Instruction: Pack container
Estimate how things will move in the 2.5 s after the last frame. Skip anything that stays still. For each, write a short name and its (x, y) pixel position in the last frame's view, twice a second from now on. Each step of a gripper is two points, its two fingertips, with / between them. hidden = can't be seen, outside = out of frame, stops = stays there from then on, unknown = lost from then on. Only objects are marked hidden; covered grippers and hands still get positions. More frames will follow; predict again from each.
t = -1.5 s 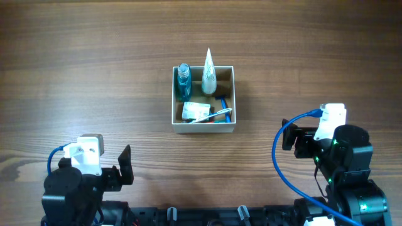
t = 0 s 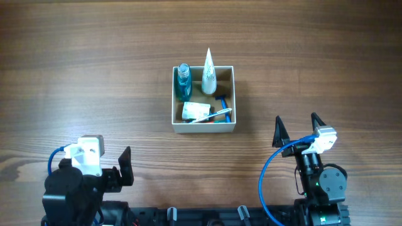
robot's left gripper: (90, 149)/(129, 149) (90, 149)/(129, 149) (96, 142)/(133, 142) (105, 113)/(140, 117) (108, 119)/(142, 121) (108, 119)/(142, 121)

